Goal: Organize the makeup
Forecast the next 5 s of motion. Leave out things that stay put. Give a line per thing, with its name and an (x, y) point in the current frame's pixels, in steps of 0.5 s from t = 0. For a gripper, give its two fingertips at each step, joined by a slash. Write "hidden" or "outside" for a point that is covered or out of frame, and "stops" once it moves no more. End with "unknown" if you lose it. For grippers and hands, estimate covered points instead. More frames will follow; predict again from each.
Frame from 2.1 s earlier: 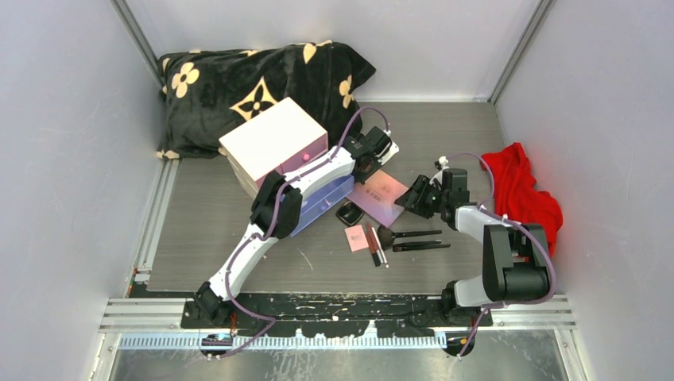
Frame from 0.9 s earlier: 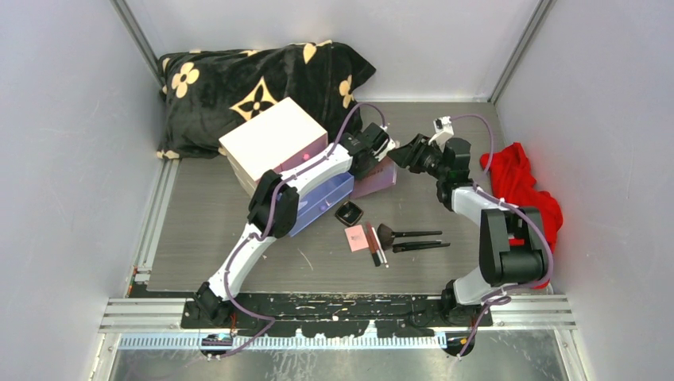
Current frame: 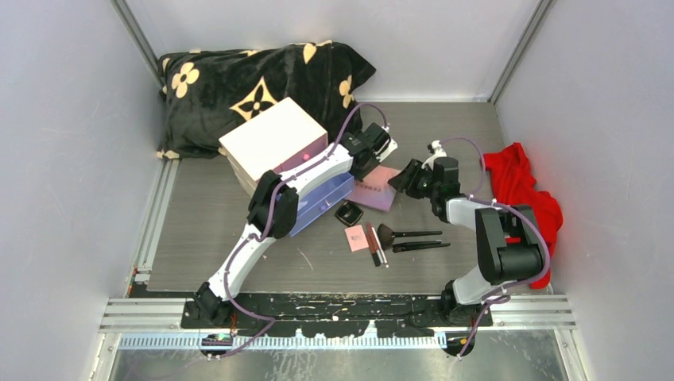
robot's left gripper: (358, 176)/(358, 176) (370, 185)/(371, 186) (360, 168)/(361, 168) (345, 164)/(346, 164) (344, 167)/(345, 167) (348, 170)/(349, 171) (352, 172)/(352, 172) (349, 171)/(349, 171) (347, 170)/(348, 171) (358, 176)/(358, 177) (350, 141)/(372, 162)
robot's right gripper: (388, 181)/(397, 184) (386, 195)/(395, 199) (395, 193)/(406, 198) (394, 194)/(405, 199) (398, 197)/(409, 202) (395, 192)/(406, 197) (393, 186)/(403, 192) (392, 186)/(397, 188) (391, 194)/(391, 194) (401, 169)/(401, 169) (401, 165)/(402, 165)

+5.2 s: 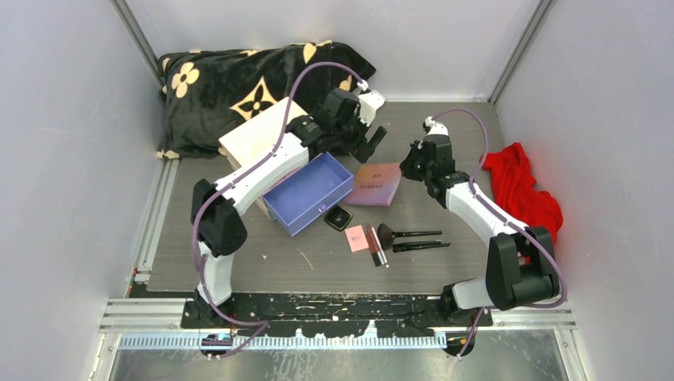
pink-purple makeup palette: (372, 184) (375, 179) (376, 178) (377, 178) (378, 182) (378, 185) (378, 185) (378, 185) (388, 182) (397, 179) (395, 175)
robot's left gripper: (351, 132)/(375, 153) (361, 168)/(383, 190) (367, 171)/(392, 191) (373, 177)/(398, 198) (377, 182)/(399, 204) (374, 186)/(395, 209) (375, 187)/(395, 210) (376, 188)/(396, 211) (376, 188)/(395, 212) (379, 184)/(399, 209) (382, 190)/(401, 214)
robot's right gripper: (401, 166)/(401, 166) (398, 154)/(398, 154) (396, 150)/(396, 150) (394, 148)/(394, 148) (393, 147)/(393, 147) (404, 166)/(410, 168) (404, 183)/(413, 186) (404, 178)/(412, 181) (407, 176)/(407, 176) (426, 163)/(426, 163) (423, 155)/(423, 155)

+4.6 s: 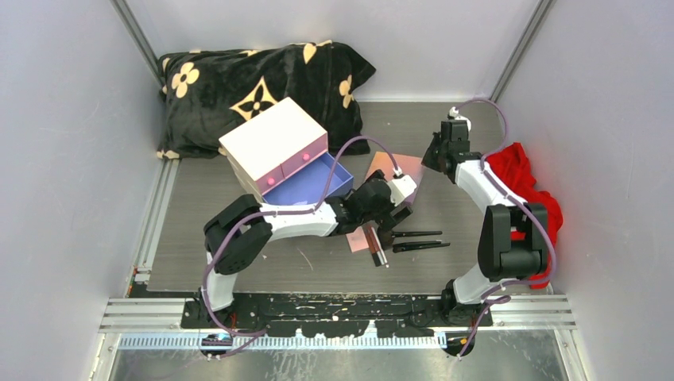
pink-purple makeup palette: (394, 177) (395, 174) (396, 171) (401, 170) (407, 168) (415, 140) (379, 116) (347, 141) (333, 147) (330, 158) (328, 160)
robot's left gripper: (379, 190)/(398, 215) (383, 187)/(402, 211) (394, 181)/(395, 182) (392, 176)/(393, 177) (392, 174)/(393, 176) (396, 148)/(397, 150) (357, 136)/(359, 138) (324, 162)/(326, 164) (309, 169)/(310, 171) (308, 179)/(310, 181) (307, 184)/(308, 185)
robot's right gripper: (426, 160)/(426, 160) (422, 154)/(422, 154) (423, 151)/(423, 151) (427, 147)/(431, 149) (437, 154)/(459, 166) (437, 157)/(456, 171) (426, 165)/(443, 178) (424, 167)/(439, 179) stops

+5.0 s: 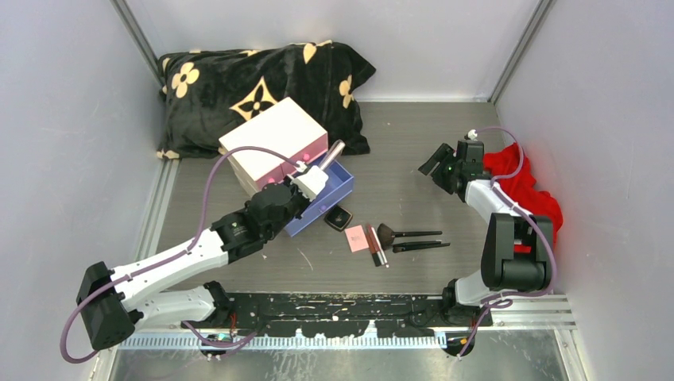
pink-purple makeup palette: (327, 160) (326, 159) (320, 161) (310, 176) (308, 179) (313, 187) (313, 187) (312, 187) stops
robot's left gripper: (306, 184)/(308, 185) (304, 182)/(305, 184) (296, 183)/(298, 185) (265, 189)/(283, 198) (262, 177)/(290, 190) (266, 172)/(294, 187) (269, 171)/(297, 185) (268, 168)/(296, 182) (265, 170)/(293, 183) (260, 169)/(289, 182) (259, 170)/(287, 182)
robot's right gripper: (421, 169)/(436, 181) (420, 169)/(435, 181) (419, 169)/(433, 181) (418, 169)/(433, 180) (418, 169)/(433, 180) (418, 170)/(430, 180) (385, 156)/(387, 156) (350, 182)/(350, 182) (338, 192)/(338, 192) (335, 196)/(335, 196) (331, 191)/(331, 191)

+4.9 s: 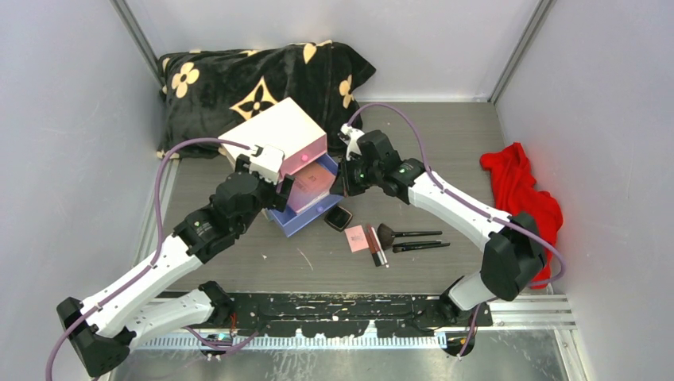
pink-purple makeup palette: (307, 186) (305, 186) (300, 185) (301, 185) (299, 185) (297, 185) (295, 184) (294, 185) (298, 185) stops
robot's right gripper: (331, 191)/(331, 191) (329, 190)/(329, 190) (321, 191)/(323, 190) (327, 186)/(333, 183) (319, 194)/(322, 193) (313, 199)/(316, 198) (306, 195)/(309, 194) (301, 192)/(304, 190) (315, 179)/(333, 170) (332, 178)/(351, 171) (329, 184)/(344, 178)

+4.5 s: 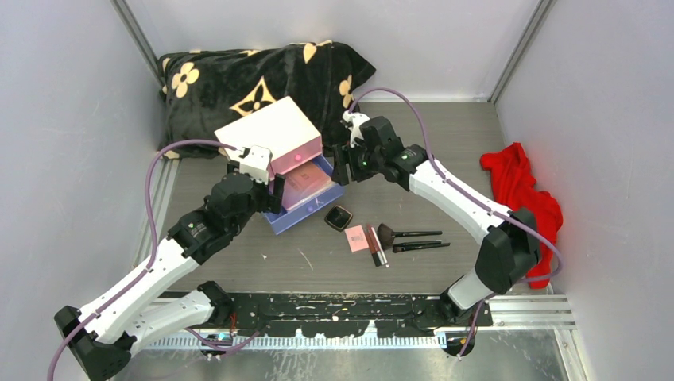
robot's left gripper: (253, 178)/(282, 186) (253, 178)/(282, 186) (251, 179)/(280, 187) (249, 179)/(278, 187) (245, 179)/(274, 187) (244, 179)/(273, 187) (237, 177)/(267, 185) stops
robot's right gripper: (332, 179)/(351, 172) (328, 184)/(344, 178) (321, 185)/(336, 179) (314, 176)/(329, 171) (318, 183)/(333, 179) (319, 186)/(334, 182) (314, 187)/(327, 184) (315, 183)/(315, 183) (310, 185)/(315, 184) (314, 180)/(322, 178) (311, 188)/(323, 187)

